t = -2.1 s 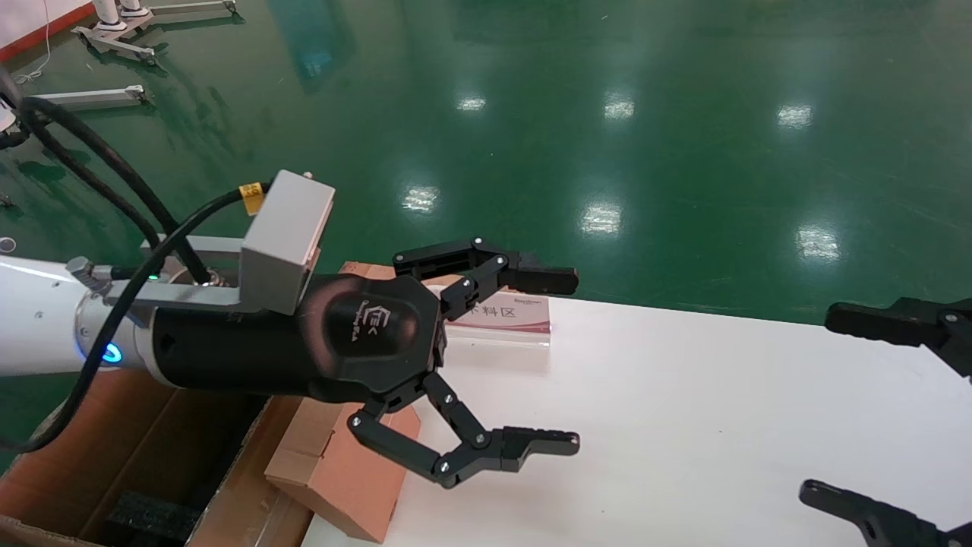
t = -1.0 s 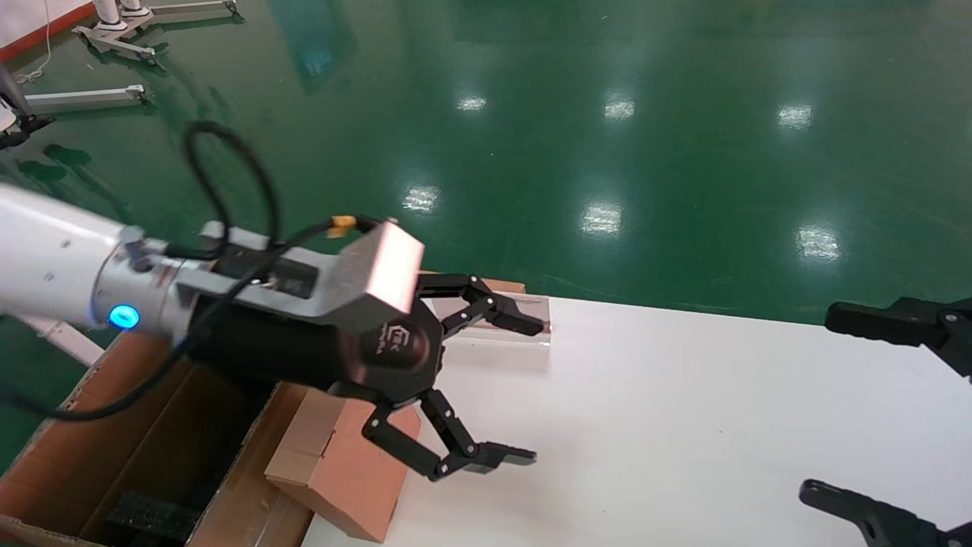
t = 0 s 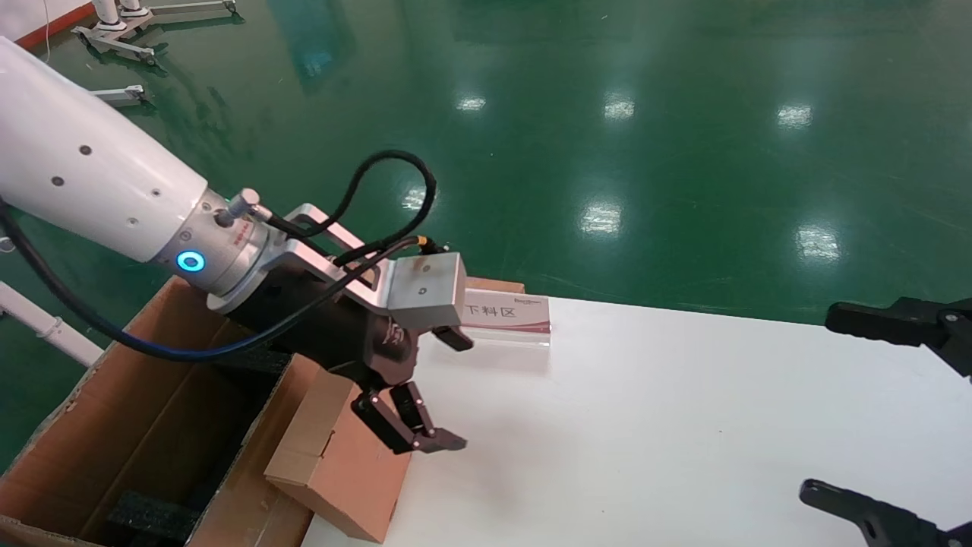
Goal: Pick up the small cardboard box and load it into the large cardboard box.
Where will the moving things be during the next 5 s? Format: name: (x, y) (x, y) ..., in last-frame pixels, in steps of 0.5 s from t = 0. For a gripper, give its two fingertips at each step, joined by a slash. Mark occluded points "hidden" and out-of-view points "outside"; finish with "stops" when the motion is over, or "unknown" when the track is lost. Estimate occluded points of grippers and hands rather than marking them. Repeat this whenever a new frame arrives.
robot's left gripper: (463, 440)/(476, 356) (413, 437)/(423, 360) (368, 425)/(372, 354) (351, 430)/(345, 361) (341, 446)/(328, 379) (348, 454)/(331, 388) (354, 450)/(337, 385) (352, 461)/(334, 397) (355, 463)/(336, 401) (355, 462)/(337, 404) (355, 455)/(342, 414)

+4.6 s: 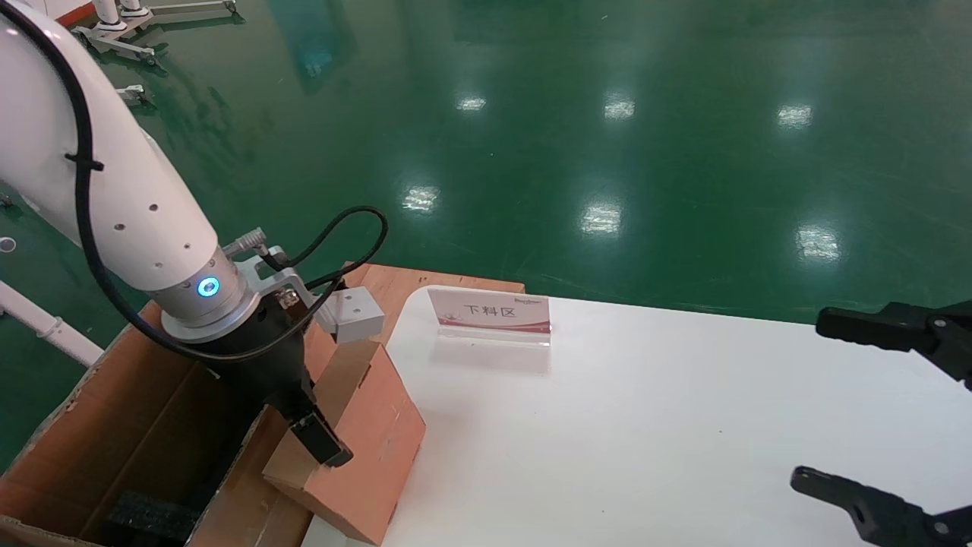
small cardboard box: (345, 442) (350, 426) (356, 410) (333, 297) (178, 258) (87, 275) (103, 349) (127, 374) (136, 389) (128, 395) (114, 399)
robot's left gripper: (355, 461)/(338, 405) (354, 453)/(343, 417) (365, 410)/(360, 398) (321, 244)/(316, 238) (172, 192)/(166, 186) (90, 293)/(84, 288) (101, 348)/(96, 344) (139, 372)/(134, 369) (142, 384)/(136, 381) (128, 388)/(122, 385) (112, 392)/(106, 389)

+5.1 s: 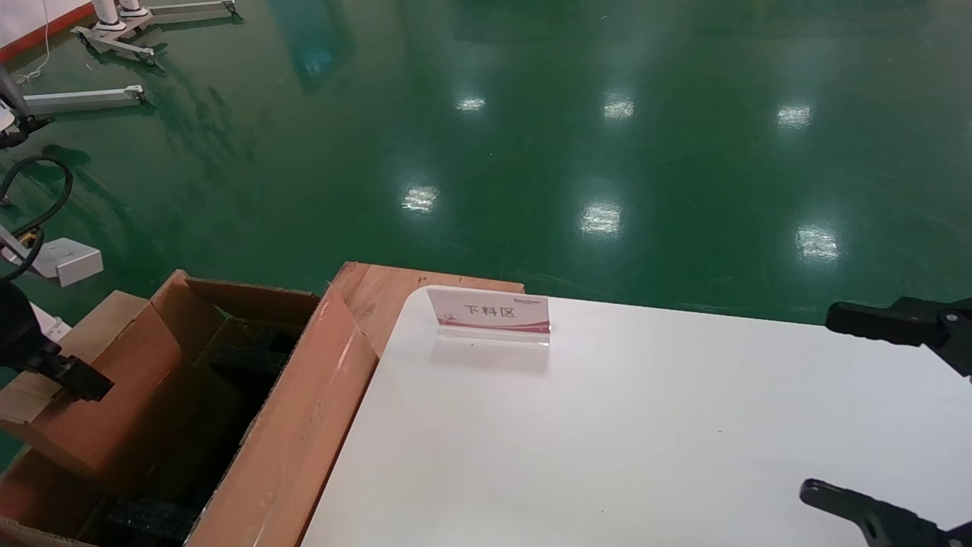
small cardboard box: (111, 400) (126, 402) (136, 399) (135, 404) (133, 408) (133, 412) (179, 430) (212, 443) stops
robot's left gripper: (112, 393)/(107, 390) (126, 388)/(120, 386) (135, 373)/(129, 371) (133, 387)/(127, 384) (124, 410)/(118, 407) (127, 410)/(115, 406) (135, 412)/(104, 401) (173, 385)/(127, 364) (280, 333)/(245, 295) (318, 328)/(287, 282) (403, 347)/(386, 287)

